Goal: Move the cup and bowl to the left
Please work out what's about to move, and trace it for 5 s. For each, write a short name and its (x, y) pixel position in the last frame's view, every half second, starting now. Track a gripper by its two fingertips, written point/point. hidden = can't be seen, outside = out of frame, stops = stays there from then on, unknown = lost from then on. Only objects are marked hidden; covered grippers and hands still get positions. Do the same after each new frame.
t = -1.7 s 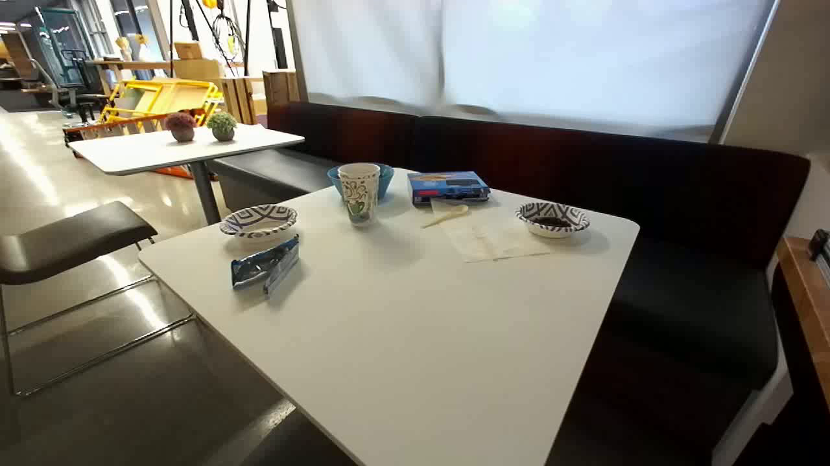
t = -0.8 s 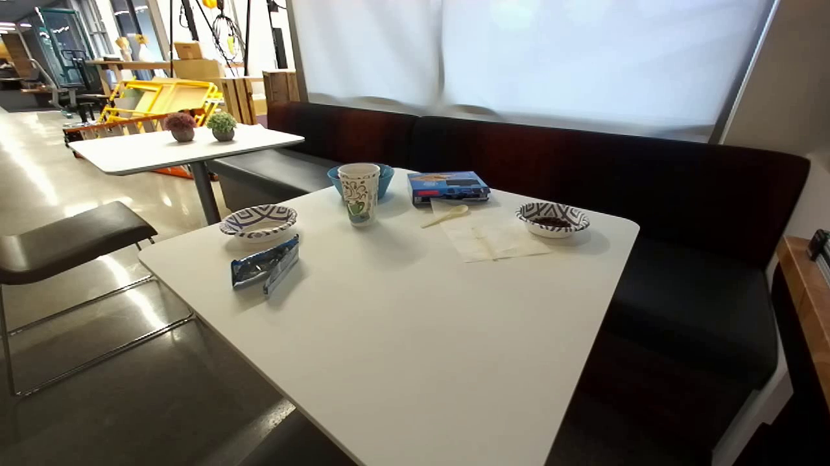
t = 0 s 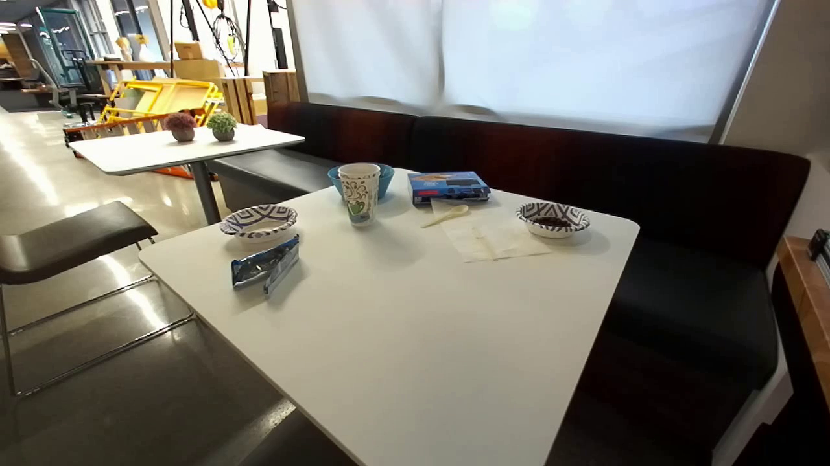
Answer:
gripper: outside (370, 14)/(334, 8) (373, 61)/(341, 62) (373, 63)/(341, 64) (364, 72)/(332, 74) (355, 115)/(325, 121) (362, 143)/(334, 151) (375, 158)/(345, 166) (362, 170)/(344, 175) (355, 182)/(343, 186) (351, 181)/(350, 182)

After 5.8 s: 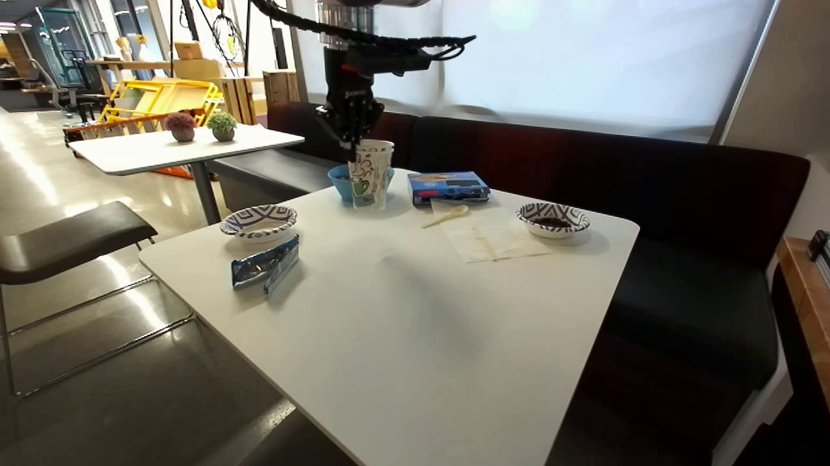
patterned paper coffee cup: (371, 176) (378, 197) (385, 218) (390, 239) (357, 251) (352, 267) stops
gripper: (355, 160)/(353, 161) (383, 156)/(381, 157) (382, 171)/(380, 172) (375, 228)/(374, 229) (345, 241)/(343, 242) (343, 255)/(341, 258) (346, 227)/(337, 248) (371, 143)/(340, 152) (375, 124)/(339, 123) (369, 131)/(331, 128) (372, 135)/(332, 130)

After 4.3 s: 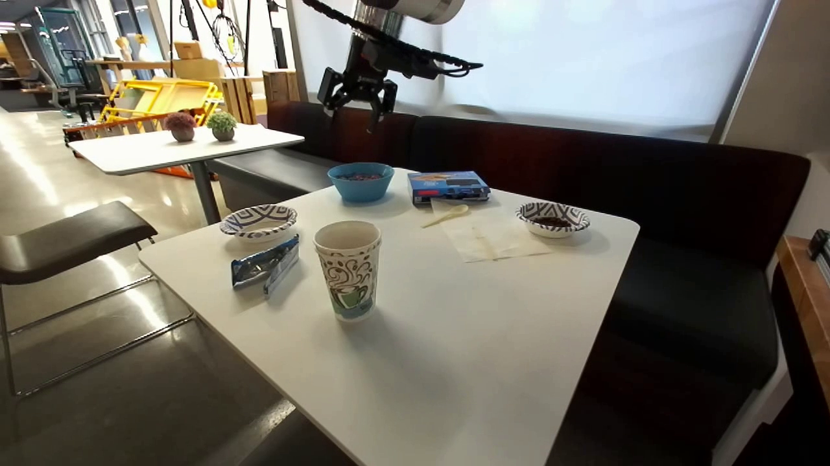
gripper: (370, 132)/(333, 131) (369, 130)/(329, 125) (383, 153)/(346, 148) (401, 175)/(369, 169) (399, 185)/(379, 177) (394, 189)/(377, 180) (393, 189)/(379, 179) (388, 190)/(381, 185) (383, 184)/(381, 183) stops

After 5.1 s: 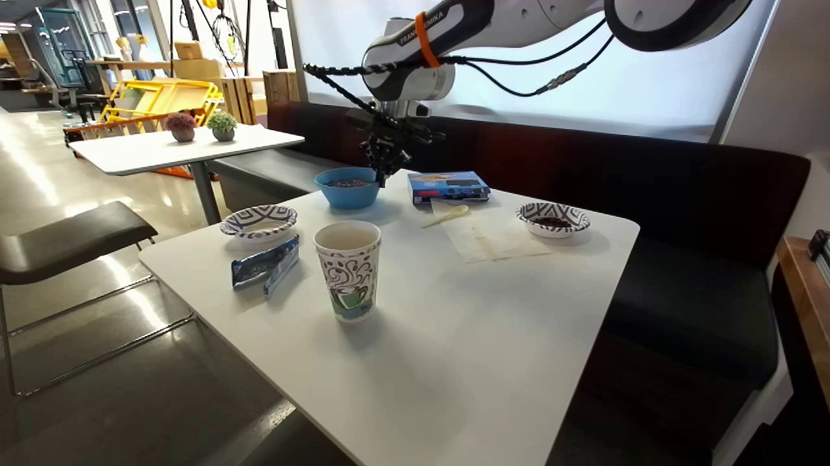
blue plastic bowl: (349, 188) (351, 188) (351, 189) (354, 192) (359, 197) (377, 206) (398, 218) (418, 235) (438, 252) stops
gripper: (383, 187)/(380, 186) (388, 186)/(385, 185) (388, 185)/(385, 185) (389, 186)/(386, 186) (396, 188)/(393, 188) (411, 193)/(409, 193) (428, 201)/(427, 202) (450, 219)/(449, 220) (472, 250)/(467, 256) (457, 213)/(437, 216) (449, 184)/(417, 181)

